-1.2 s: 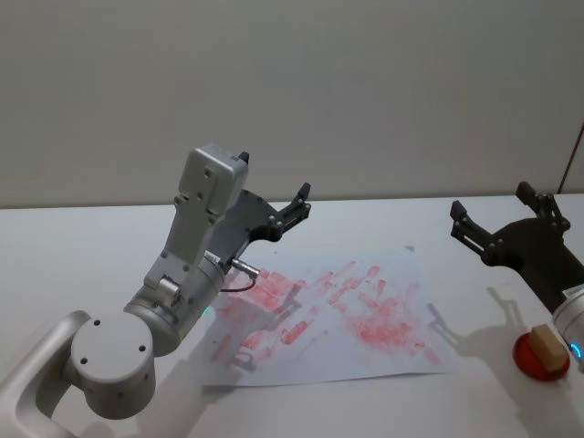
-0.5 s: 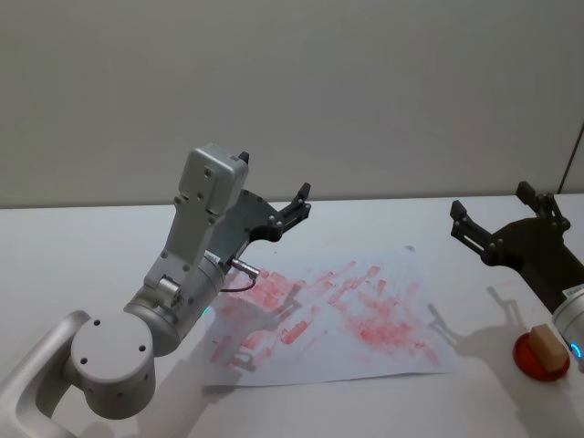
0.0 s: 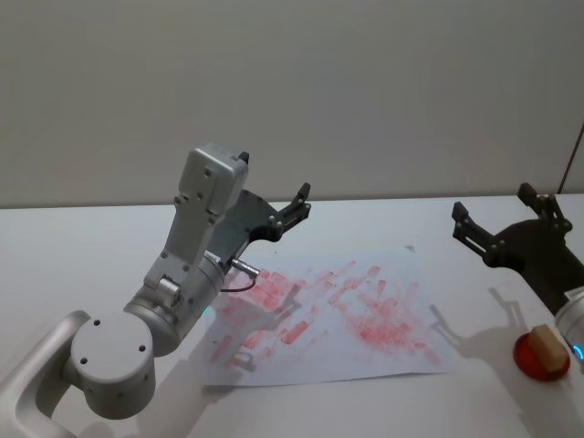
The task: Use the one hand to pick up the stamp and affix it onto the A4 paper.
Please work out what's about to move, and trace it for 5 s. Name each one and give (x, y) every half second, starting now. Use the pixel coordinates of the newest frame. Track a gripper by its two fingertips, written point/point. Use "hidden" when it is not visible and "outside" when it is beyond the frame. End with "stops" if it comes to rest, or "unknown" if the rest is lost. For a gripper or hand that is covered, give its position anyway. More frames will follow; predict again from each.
wooden stamp: (548, 348) (548, 348) (548, 348) (548, 348) (549, 347) (549, 347) (550, 347) (523, 320) (489, 287) (434, 278) (413, 296)
robot's right gripper: (458, 211)/(519, 192) (512, 257)/(577, 242) (531, 301)/outside (531, 343)/outside (529, 361)/outside (528, 360)/(574, 344) (541, 356)/(559, 349) (534, 341)/(548, 336) (483, 296)/(496, 289) (426, 283)/(437, 277) (408, 308)/(418, 302)

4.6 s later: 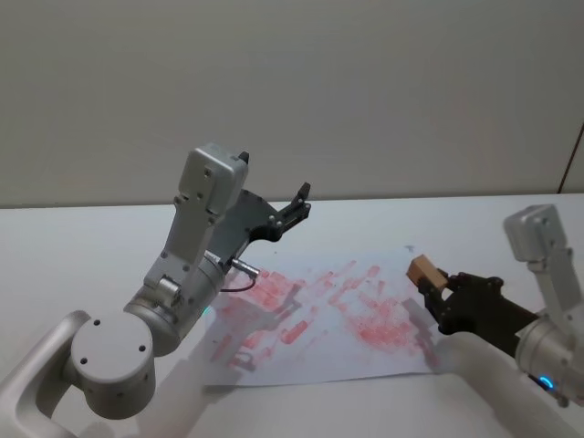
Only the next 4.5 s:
wooden stamp: (427, 276) (410, 300) (402, 302) (413, 265) (484, 271) (535, 303) (548, 323) (547, 337) (546, 350) (546, 350)
robot's right gripper: (423, 286)/(434, 279) (406, 310)/(416, 304) (399, 313)/(408, 306) (407, 273)/(418, 267) (476, 267)/(489, 262) (535, 317)/(548, 313) (542, 330)/(556, 326) (542, 342)/(555, 338) (531, 348)/(563, 337) (520, 353)/(575, 335)

